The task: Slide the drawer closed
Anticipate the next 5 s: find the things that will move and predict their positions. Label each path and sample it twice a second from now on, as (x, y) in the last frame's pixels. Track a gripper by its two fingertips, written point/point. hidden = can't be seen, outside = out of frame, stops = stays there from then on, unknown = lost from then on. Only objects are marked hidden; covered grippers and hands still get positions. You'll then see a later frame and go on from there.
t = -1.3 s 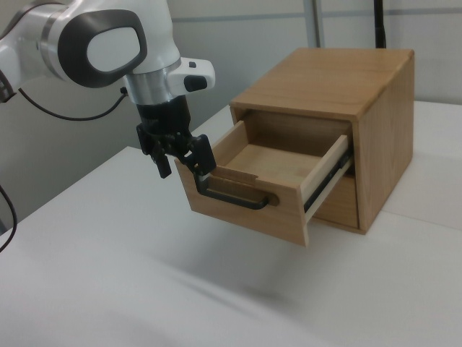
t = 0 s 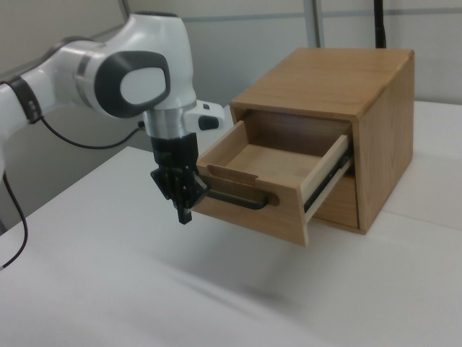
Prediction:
wooden drawer with black handle: (270, 173) (270, 173) (275, 168) (286, 156) (299, 141) (310, 129) (314, 125) stops
gripper: (187, 221)/(187, 221) (212, 224)/(211, 224) (229, 222)/(228, 222) (248, 205)/(248, 205) (275, 180)/(275, 180) (286, 165)/(286, 165) (291, 156)/(291, 156) (288, 170)/(288, 170) (250, 187)/(250, 187) (213, 186)/(212, 185) (207, 189)/(190, 183)

